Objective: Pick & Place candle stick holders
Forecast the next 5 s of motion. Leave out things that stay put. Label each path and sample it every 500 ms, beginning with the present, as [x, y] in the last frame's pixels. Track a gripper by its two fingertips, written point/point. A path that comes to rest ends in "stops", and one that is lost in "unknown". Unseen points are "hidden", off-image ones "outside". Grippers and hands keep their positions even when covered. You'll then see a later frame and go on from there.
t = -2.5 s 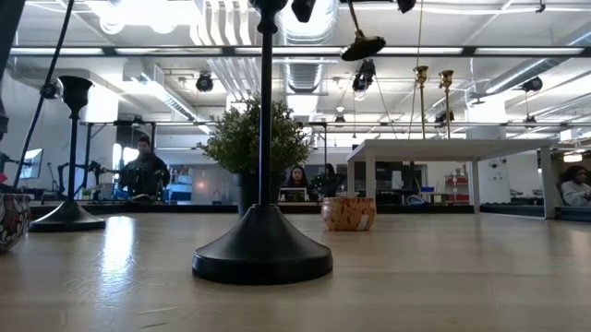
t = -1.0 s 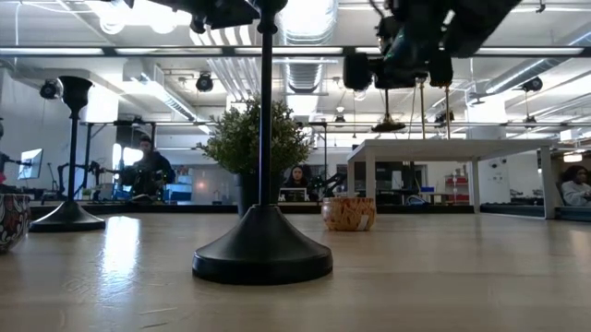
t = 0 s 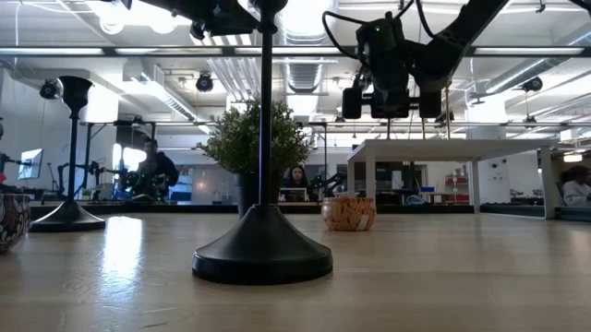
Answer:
robot's left gripper: [252, 32]/[259, 27] [252, 32]/[259, 28] [252, 32]/[259, 28] [251, 32]/[259, 28] [251, 36]/[258, 32] [251, 36]/[258, 32] [251, 36]/[258, 32] [251, 36]/[258, 32] [248, 36]/[255, 32] [242, 35]/[249, 32] [242, 37]/[249, 33]
robot's right gripper: [389, 115]/[389, 115] [390, 117]/[390, 117] [389, 119]/[390, 119] [391, 119]/[391, 119] [390, 120]/[391, 120] [383, 122]/[397, 121] [376, 121]/[399, 119] [372, 115]/[394, 112] [379, 96]/[401, 92] [399, 44]/[421, 43] outside

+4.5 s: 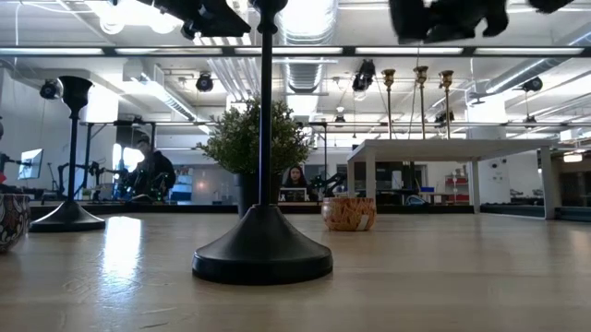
robot's right gripper: [399, 44]/[421, 43] outside outside outside outside outside outside outside outside outside outside

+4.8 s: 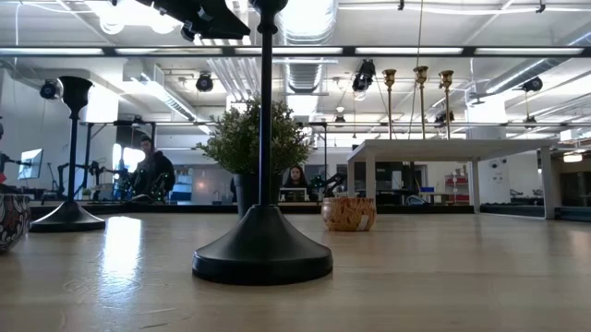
blue and white patterned candle cup: hidden hidden hidden hidden hidden hidden hidden [585, 107] [539, 109] [490, 85] [481, 91]
robot's right gripper: outside outside outside outside outside outside outside outside [539, 118]/[540, 131] [484, 91]/[489, 103] [472, 93]/[480, 99]

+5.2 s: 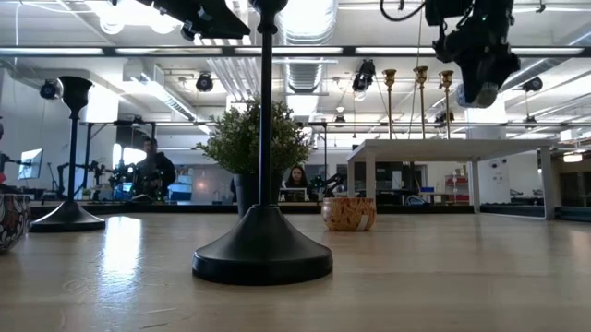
blue and white patterned candle cup: [477, 94] [473, 108] [472, 119] [476, 128] [473, 131] [469, 132] stops
robot's right gripper: [470, 103]/[482, 107] [462, 117]/[477, 122] [461, 128]/[476, 132] [467, 139]/[483, 143] [458, 138]/[474, 142] [457, 134]/[475, 139] [464, 101]/[482, 108] [462, 6]/[462, 44] [473, 25]/[469, 40] [492, 75]/[492, 75] [479, 109]/[479, 109]

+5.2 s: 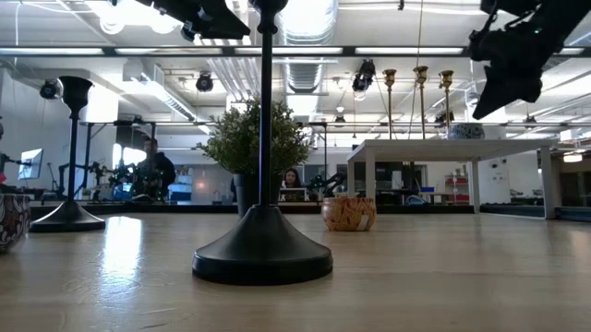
robot's right gripper: [475, 118]/[475, 118] [468, 115]/[468, 115] [467, 127]/[467, 127] [470, 129]/[470, 129] [466, 137]/[466, 137] [464, 125]/[464, 125] [470, 53]/[470, 53] [478, 30]/[478, 30] [474, 36]/[474, 36] [405, 69]/[405, 69] [381, 120]/[379, 123]

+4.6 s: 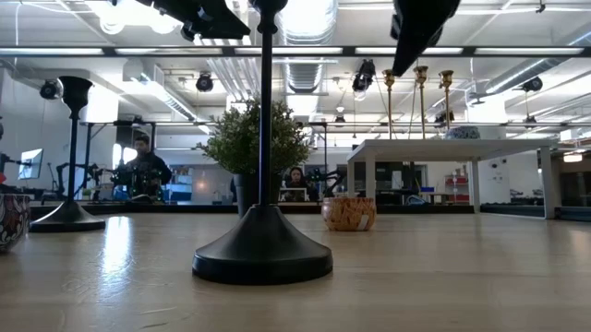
orange patterned candle cup: [349, 214] [349, 214] [349, 214] [349, 214] [349, 214] [348, 212] [342, 204] [344, 212] stops
robot's right gripper: [397, 76]/[397, 77] [379, 131]/[377, 133] [357, 147]/[348, 151] [347, 157]/[344, 165] [352, 175]/[349, 182] [352, 199]/[349, 204] [344, 198]/[342, 201] [338, 181]/[338, 183] [342, 198]/[342, 196] [346, 213]/[345, 210] [345, 215]/[344, 211]

